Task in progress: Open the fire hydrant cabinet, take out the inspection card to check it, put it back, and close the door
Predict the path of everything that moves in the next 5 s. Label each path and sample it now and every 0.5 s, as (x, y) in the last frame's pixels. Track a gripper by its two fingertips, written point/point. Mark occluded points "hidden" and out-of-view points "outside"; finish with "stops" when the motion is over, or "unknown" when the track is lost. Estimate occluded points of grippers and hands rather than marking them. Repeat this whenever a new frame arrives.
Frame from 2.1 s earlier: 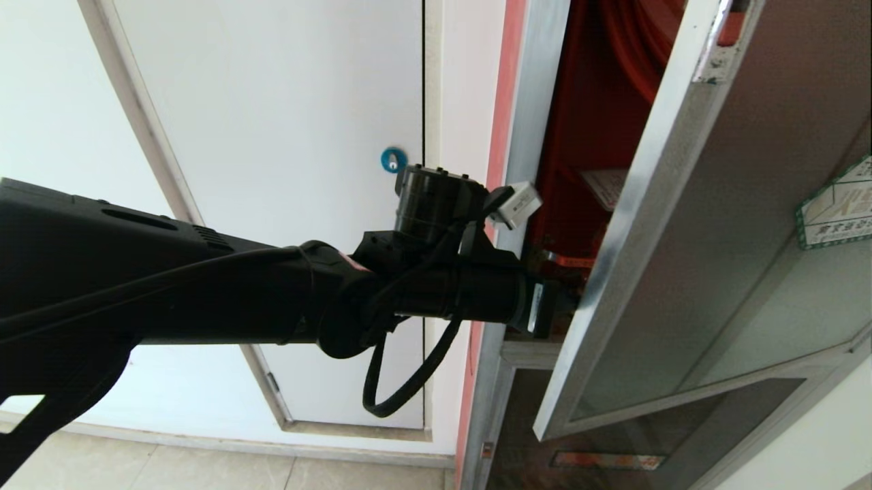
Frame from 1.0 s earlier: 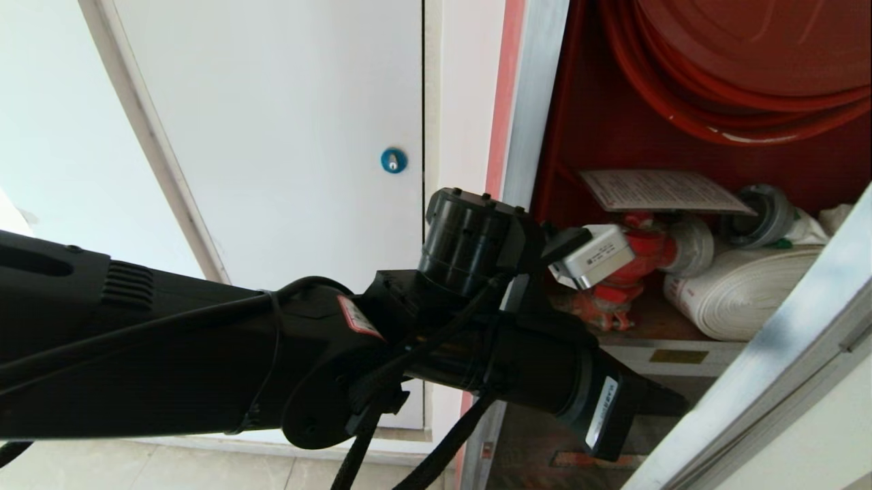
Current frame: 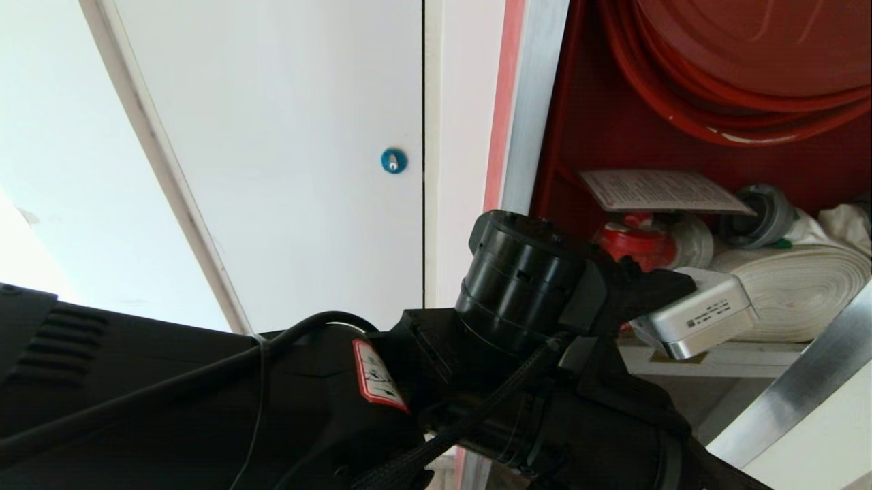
metal-framed frosted glass cabinet door: (797, 380) (789, 383) (778, 389) (775, 389) (775, 389) (784, 398) (816, 406) (834, 421) (846, 421) stops
robot's left gripper: (791, 484)/(797, 489) outside (672, 474)/(676, 478) (632, 408)/(635, 411) (653, 387)/(656, 389) (698, 419)/(702, 423) (752, 455)/(757, 460) outside outside outside outside

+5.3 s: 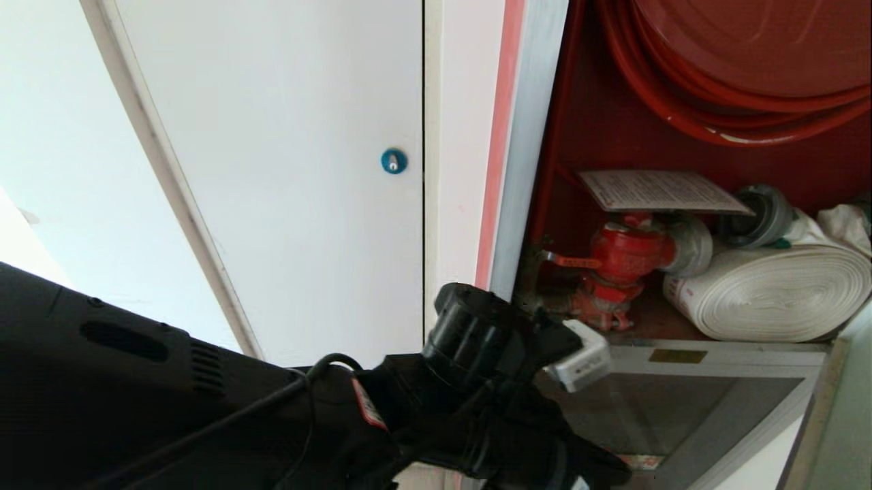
robot's left gripper: (619, 444)/(622, 448) (486, 394)/(488, 397) (359, 339)/(360, 341) (241, 297)/(244, 298) (11, 299)/(16, 299) outside outside outside outside outside outside

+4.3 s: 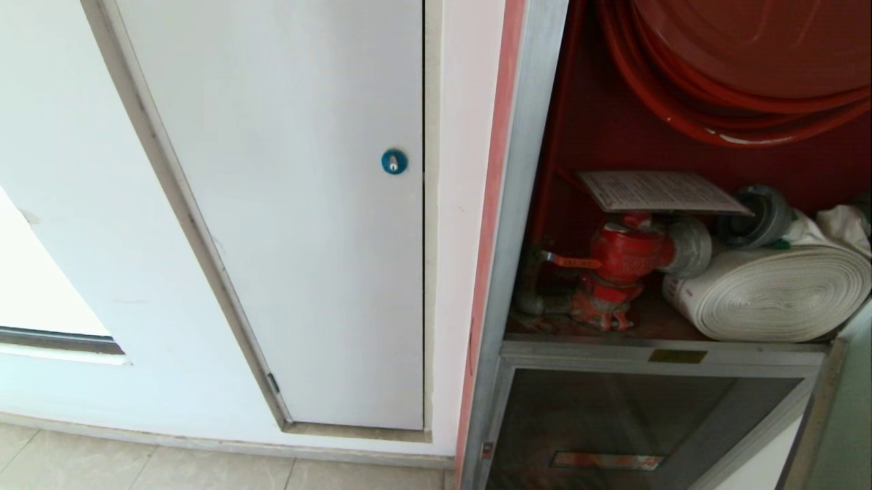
metal-framed frosted glass cabinet door: (842, 419) (841, 418) (833, 409) (800, 361) (768, 268) (759, 214) stops

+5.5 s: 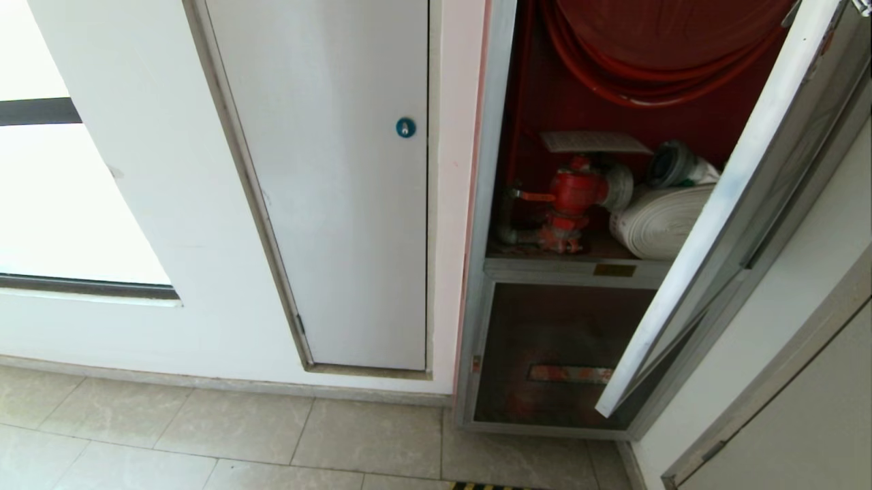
metal-framed frosted glass cabinet door: (755, 210) (755, 210) (755, 210) (755, 210) (755, 210) (755, 210) (755, 210) (755, 210) (757, 210) (761, 217) (766, 235)
robot's right gripper: outside outside (745, 200)/(746, 200) (695, 181)/(697, 181) (657, 169)/(658, 169) (662, 153)/(664, 154) (673, 149)/(674, 150) (683, 148)/(685, 149) (696, 146)/(698, 147) (725, 142)/(727, 142) (764, 143)/(766, 144)

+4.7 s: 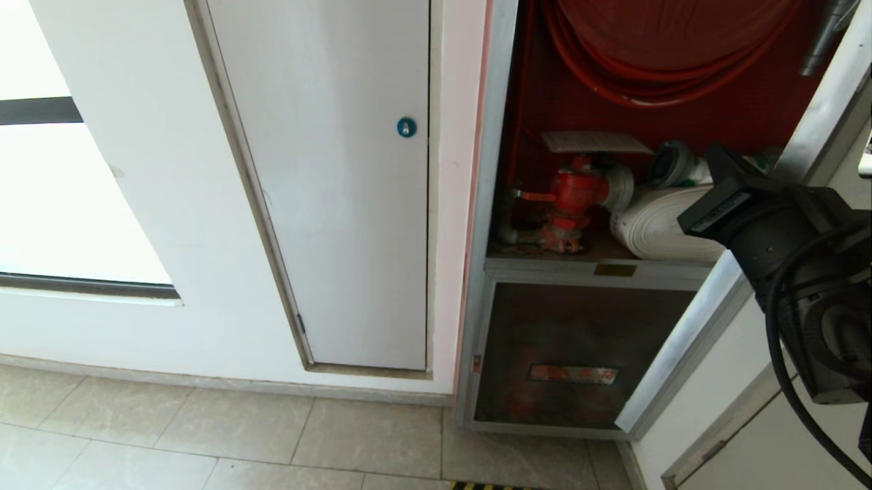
metal-framed frosted glass cabinet door: (763, 222) (768, 241) (776, 254) (787, 267) (796, 277) (800, 281) (805, 286) (807, 291) (809, 295) (811, 301) (813, 306)
robot's right gripper: (738, 142)/(740, 143) (774, 144)/(776, 145) (802, 140)/(804, 141) (834, 142)/(836, 143) (862, 151)/(865, 151) (871, 154)/outside outside outside outside outside outside

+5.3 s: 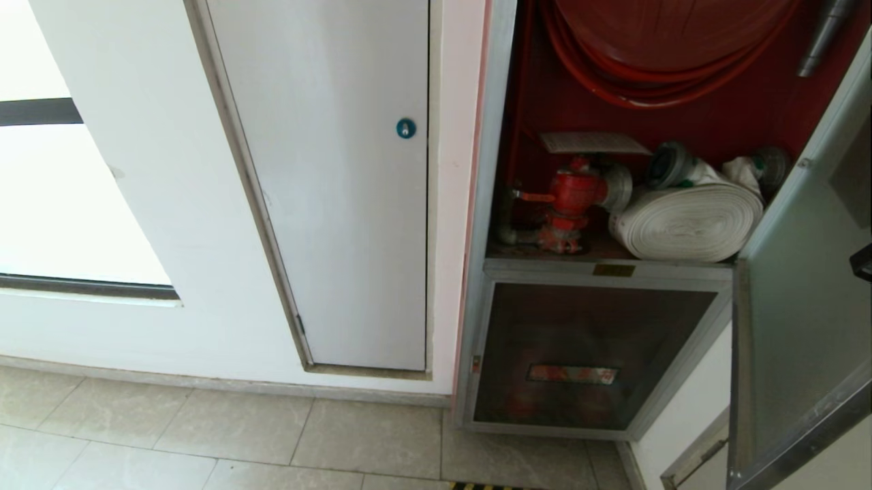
metal-framed frosted glass cabinet door: (813, 308) (815, 311) (817, 313) (818, 309) (821, 300) (824, 286) (829, 264) (830, 249) stops

